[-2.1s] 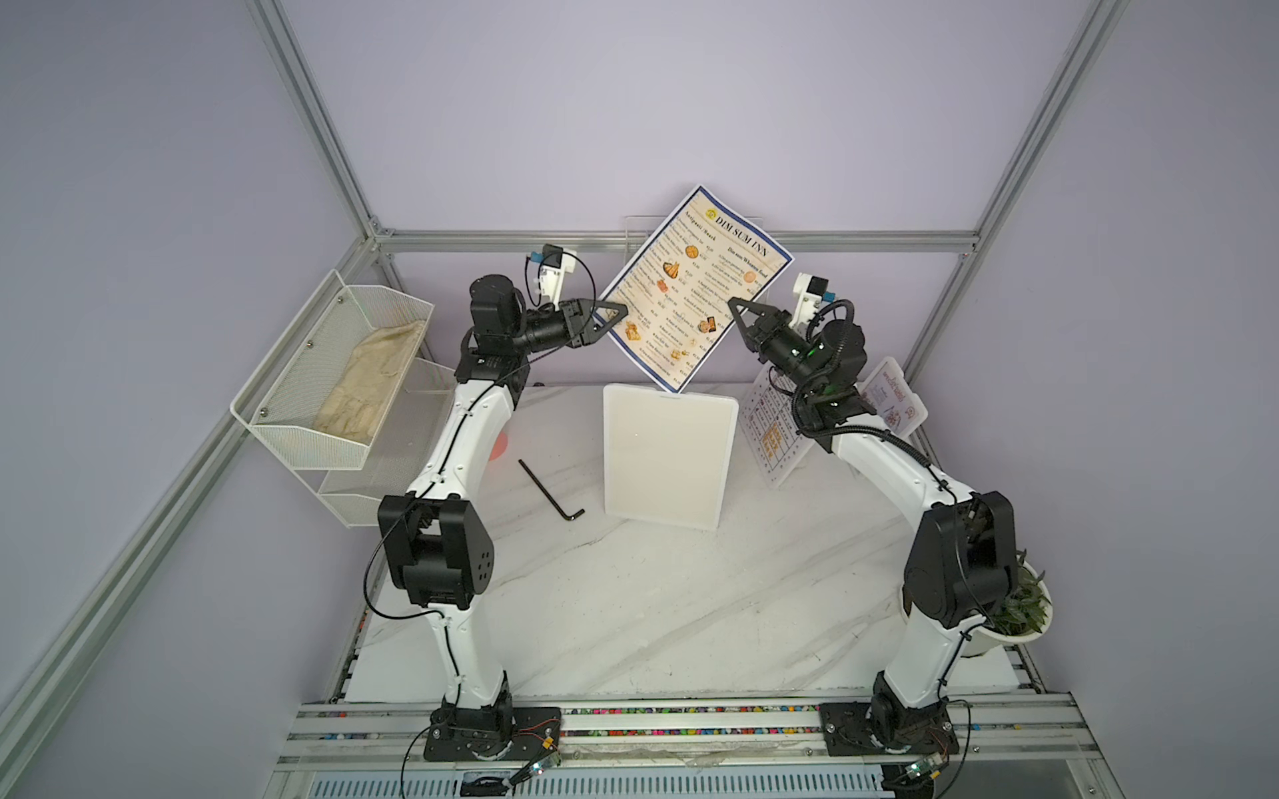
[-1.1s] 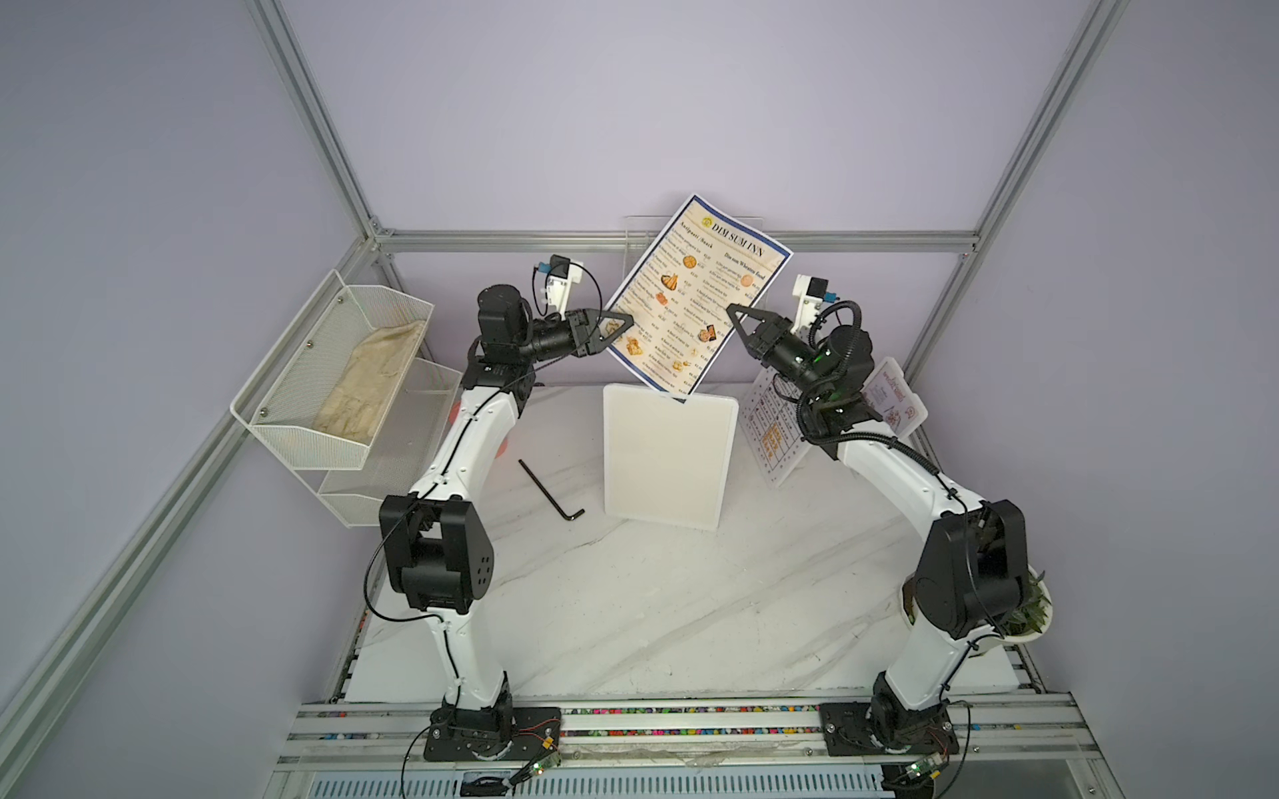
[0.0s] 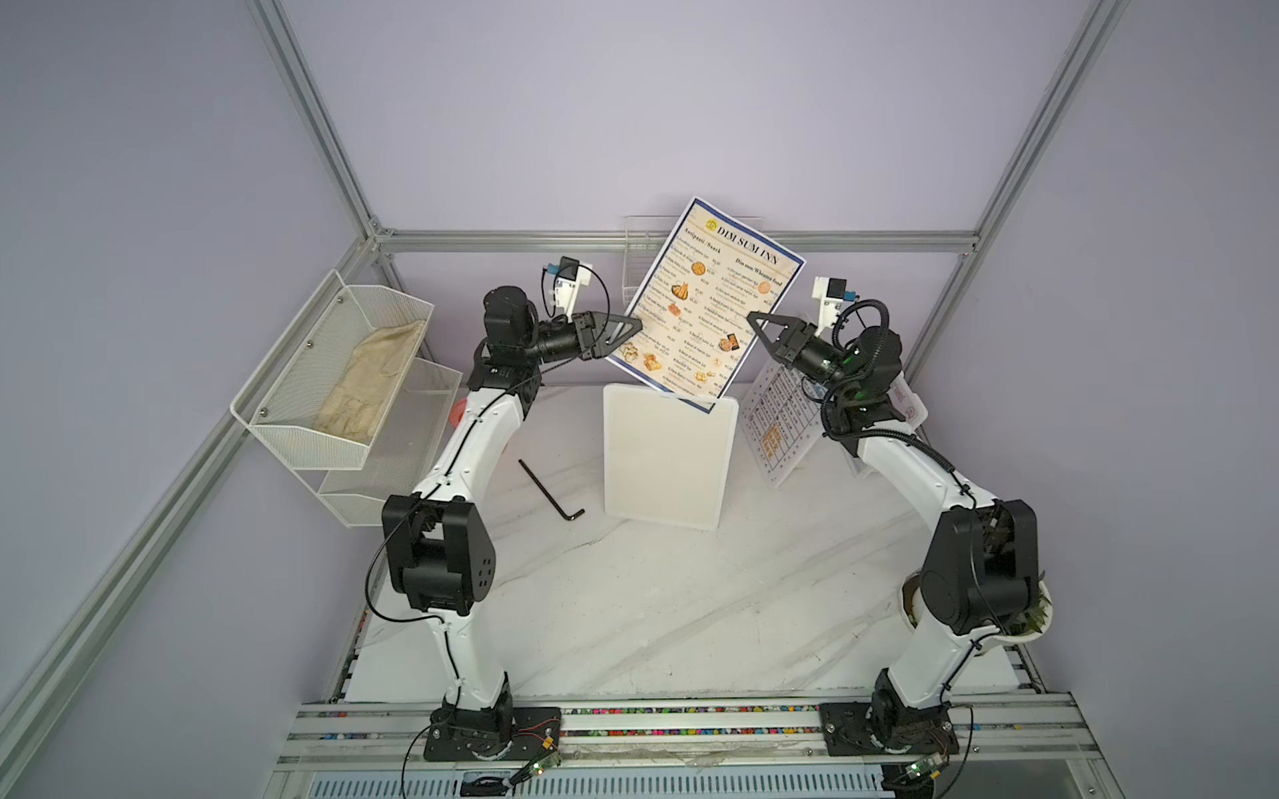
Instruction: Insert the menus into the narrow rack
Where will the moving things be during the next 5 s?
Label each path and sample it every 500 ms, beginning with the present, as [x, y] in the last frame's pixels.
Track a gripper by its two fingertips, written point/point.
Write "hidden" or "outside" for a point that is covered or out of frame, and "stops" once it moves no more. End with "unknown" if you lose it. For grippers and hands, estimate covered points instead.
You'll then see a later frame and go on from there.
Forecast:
robot's left gripper: [633, 323]/[640, 324] [634, 326]/[641, 327] [629, 337]/[642, 336] [631, 341]/[645, 336] [648, 344]/[656, 342] [649, 333]/[656, 334] stops

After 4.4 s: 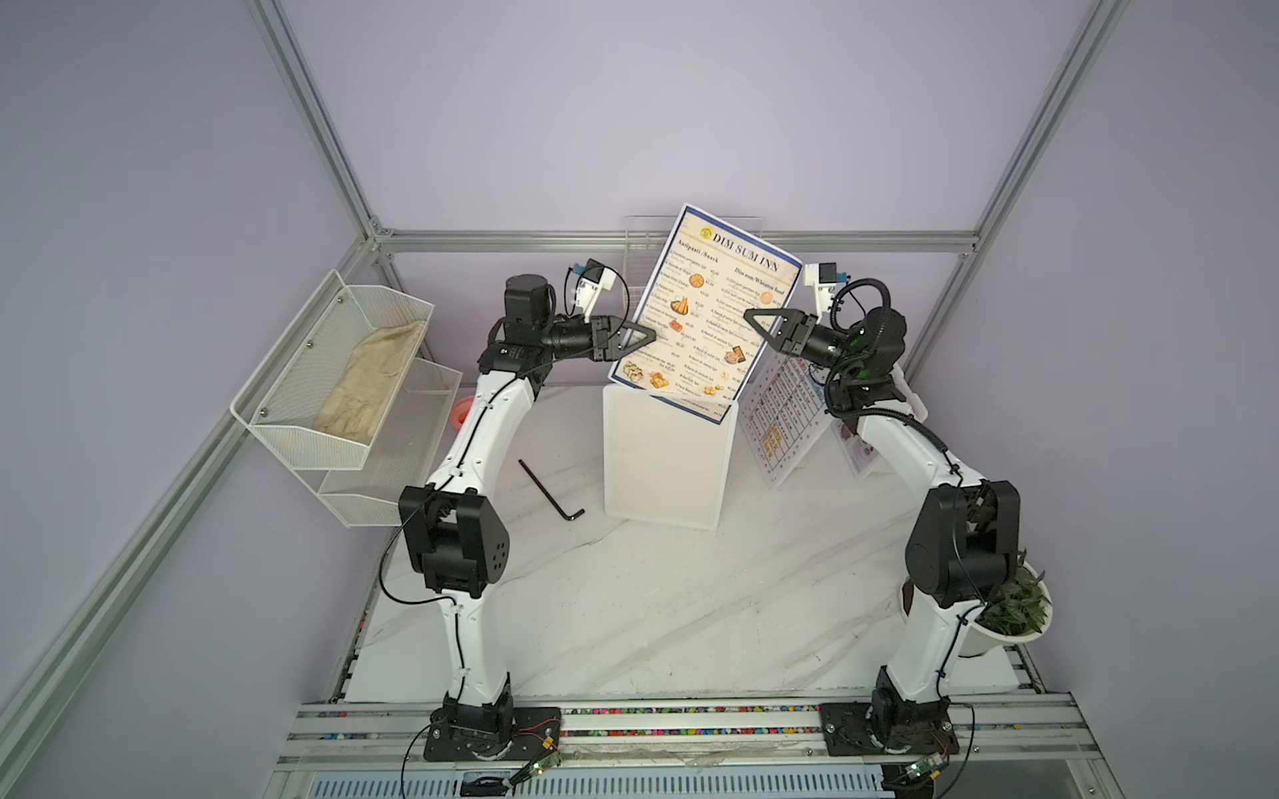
Dim Sum Inn menu sheet: [703, 316] [701, 316] [699, 317] [696, 318] [691, 320] [685, 314] [685, 316] [678, 324] stops
robot's right gripper: [745, 313]/[745, 313] [740, 312]/[740, 312] [737, 306]/[737, 306] [736, 308]/[736, 308] [728, 308]/[728, 309] [723, 303]/[723, 303] [723, 304]/[723, 304] [702, 320]/[702, 320] [706, 320]/[706, 320] stops

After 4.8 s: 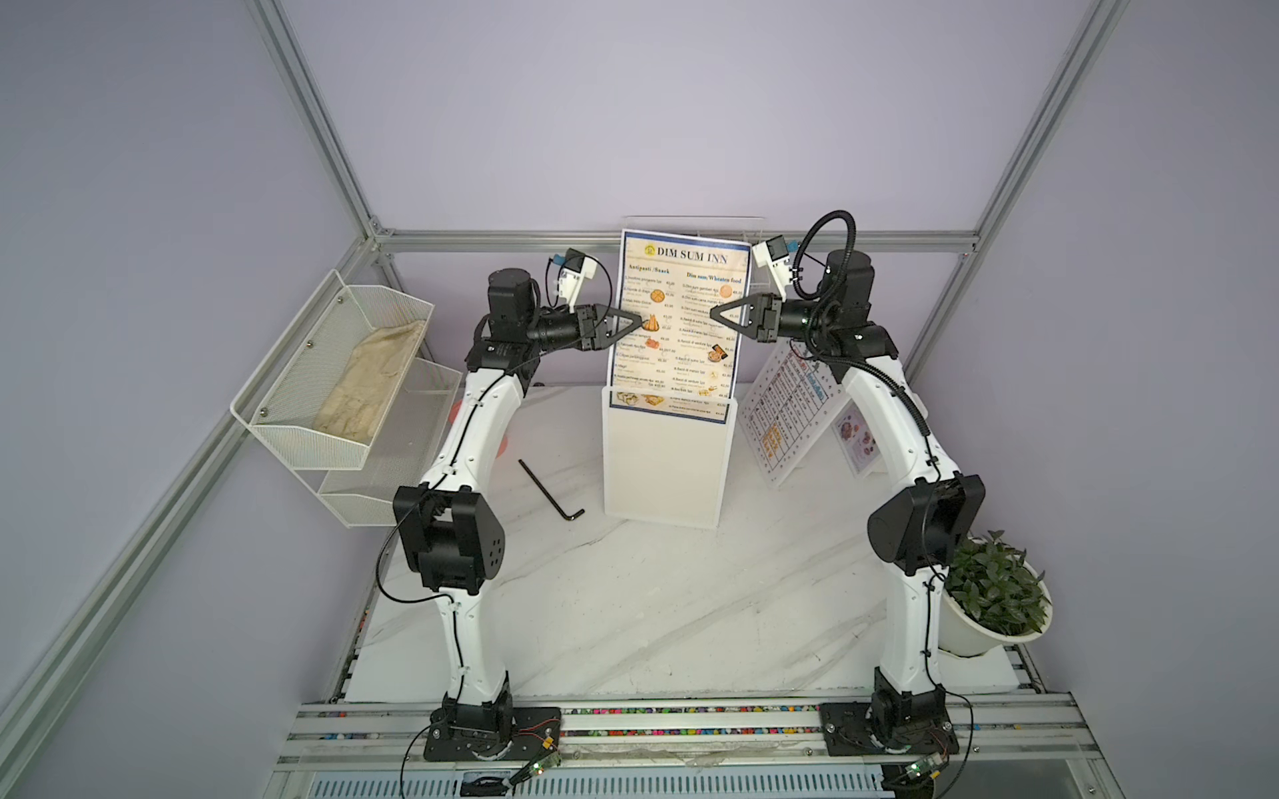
Dim Sum Inn menu sheet: [677, 326] [677, 331] [676, 337] [675, 343] [672, 350] [674, 352] [673, 356] [669, 372] [671, 377] stops

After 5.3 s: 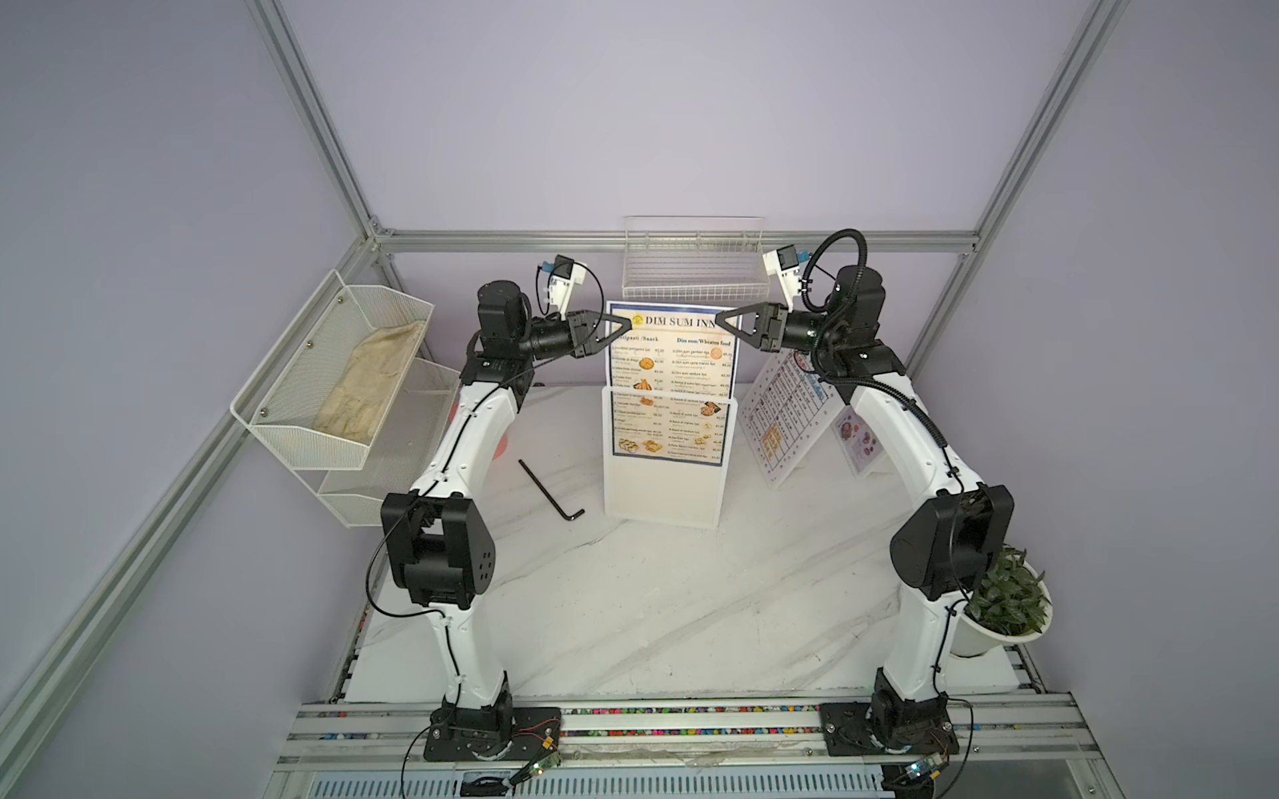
Dim Sum Inn menu sheet: [669, 386] [668, 396] [668, 403] [669, 410] [671, 415] stops
robot's left gripper: [628, 323]/[630, 323] [626, 329]/[632, 330] [626, 341]/[633, 341] [625, 349]/[632, 349] [624, 363]/[630, 363] stops
robot's right gripper: [717, 318]/[717, 318] [714, 334]/[714, 334] [715, 337]/[715, 337] [714, 349]/[714, 349] [713, 357]/[713, 357] [714, 356]/[715, 356] [716, 347]/[721, 347] [706, 323]/[719, 322] [674, 323]/[692, 320] [660, 337]/[680, 333] [659, 342]/[678, 339]

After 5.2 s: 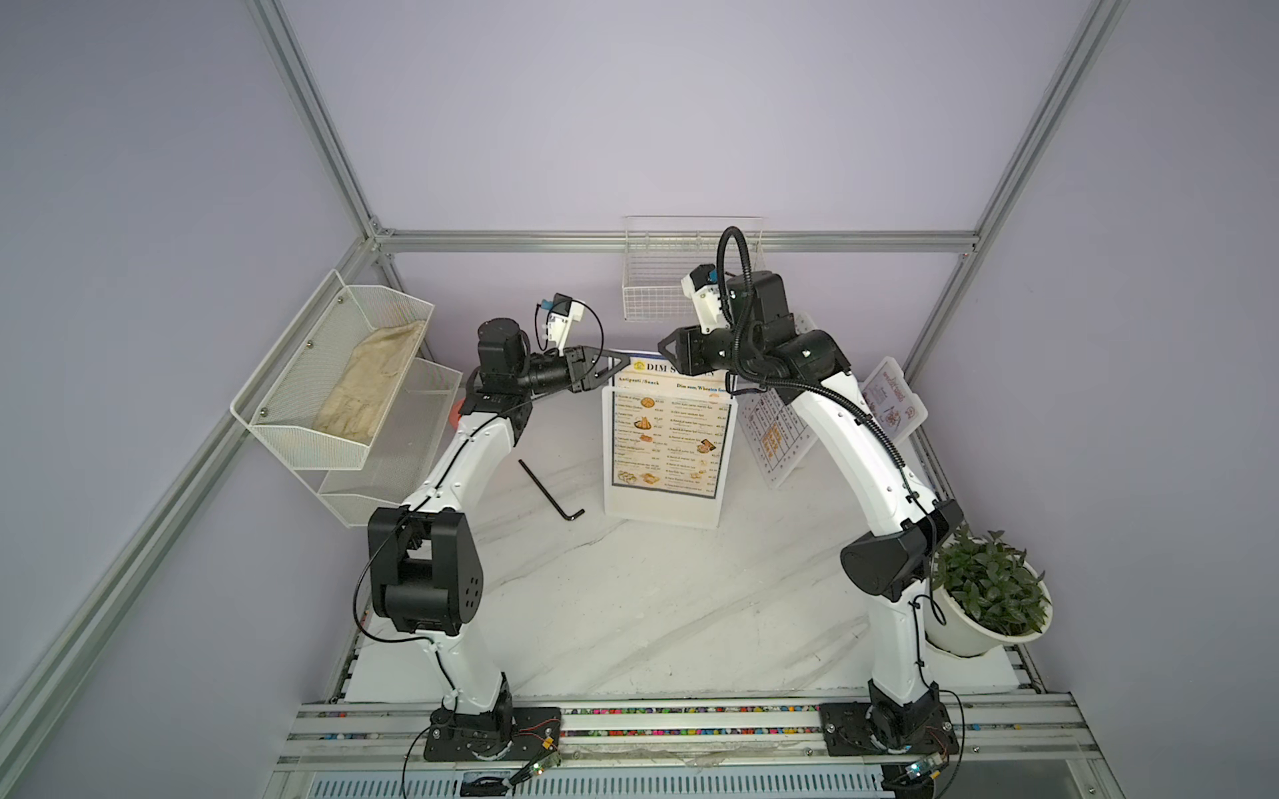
Dim Sum Inn menu sheet: [669, 423] [669, 435] [668, 447] stops
robot's left gripper: [623, 358]/[628, 359] [622, 363]/[627, 364] [622, 368]/[627, 368] [620, 372]/[627, 372] [614, 372]/[627, 372] [582, 366]/[614, 368] [564, 425]/[607, 423] [563, 475]/[607, 468] [479, 496]/[534, 481] [476, 499]/[529, 492] [482, 500]/[533, 495]
robot's right gripper: [658, 347]/[677, 343] [653, 363]/[672, 359] [647, 376]/[666, 372] [652, 376]/[671, 372] [653, 387]/[671, 382] [657, 382]/[680, 375] [724, 385]/[754, 381] [739, 430]/[772, 428] [793, 462]/[843, 466] [808, 477]/[855, 480] [802, 492]/[846, 494]

